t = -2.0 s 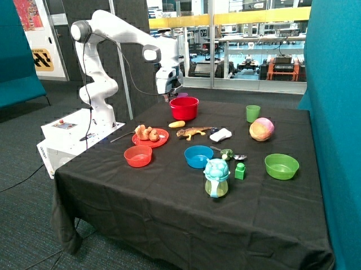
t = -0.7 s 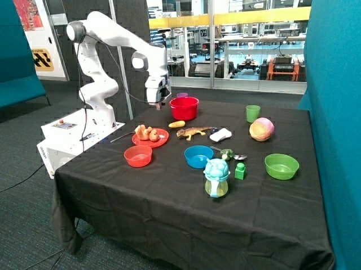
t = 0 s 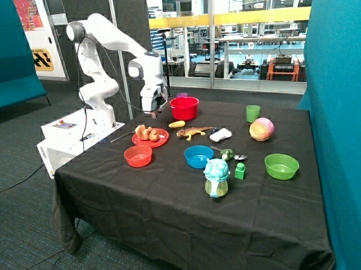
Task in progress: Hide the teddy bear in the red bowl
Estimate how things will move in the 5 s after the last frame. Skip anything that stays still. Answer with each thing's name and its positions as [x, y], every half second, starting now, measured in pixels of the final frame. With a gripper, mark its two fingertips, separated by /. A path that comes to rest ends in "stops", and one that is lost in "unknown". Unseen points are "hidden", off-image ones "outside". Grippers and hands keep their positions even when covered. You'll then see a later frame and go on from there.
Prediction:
gripper: [156, 117]/[160, 114] [154, 120]/[159, 117] [152, 121]/[156, 118] [147, 123]/[152, 119] [143, 128]/[151, 122] [147, 131]/[154, 124] [146, 134]/[153, 127] [145, 136]/[153, 129] [147, 139]/[155, 132] [150, 136]/[152, 135] [150, 135]/[151, 134]

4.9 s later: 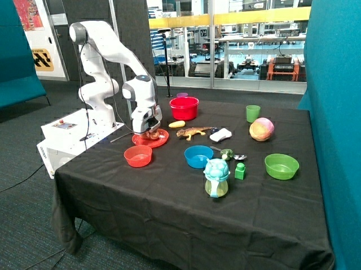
orange teddy bear: [148, 132] [154, 123] [166, 111] [175, 101] [180, 96] [183, 97] [184, 101] [184, 104] [184, 105] [184, 108] [184, 110]
gripper: [150, 135]/[151, 135] [155, 127]/[155, 126] [167, 113]/[168, 113] [178, 103]/[178, 102] [184, 97]/[184, 97] [186, 99]/[186, 99] [187, 104]/[187, 104] [189, 108]/[189, 107] [191, 108]/[189, 106] [192, 106]/[190, 102] [193, 100]/[190, 96]

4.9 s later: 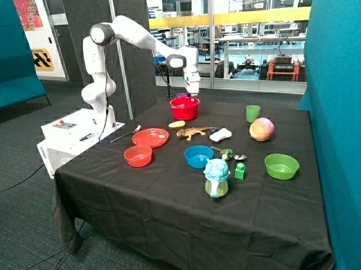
gripper: [193, 101]/[190, 97] [190, 97]/[188, 93] [181, 99]/[180, 96] [171, 105]/[171, 101] [162, 110]/[163, 106] [157, 117]/[159, 112] [155, 122]/[158, 118] [153, 128]/[157, 123] [154, 131]/[157, 126] [155, 132]/[158, 127] [156, 132]/[157, 129]

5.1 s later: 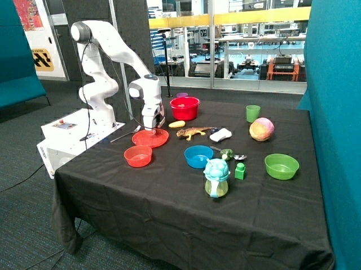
red plate: [150, 138] [150, 138] [151, 138] [154, 137] [158, 134] [163, 127] [169, 118] [177, 109] [182, 100] [183, 95] [183, 93]
gripper: [155, 132]/[157, 130] [156, 132]/[157, 130] [157, 131]/[158, 131] [159, 130]/[159, 130] [163, 124]/[163, 123] [166, 116]/[166, 116] [171, 107]/[171, 107] [176, 98]/[176, 98] [177, 91]/[177, 91] [177, 86]/[176, 86] [175, 84]/[175, 84]

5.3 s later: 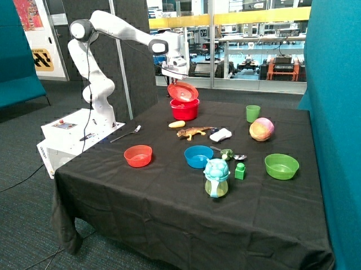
red plate: [183, 92] [183, 94] [185, 97] [186, 98] [187, 98] [187, 99] stops
gripper: [175, 84]/[175, 84] [175, 86]/[175, 86] [177, 89]/[177, 89] [179, 90]/[179, 90] [181, 90]/[181, 90] [181, 91]/[181, 91] [182, 92]/[179, 90] [183, 92]/[177, 89] [182, 91]/[177, 88] [178, 91]/[176, 88] [175, 93]/[174, 90]

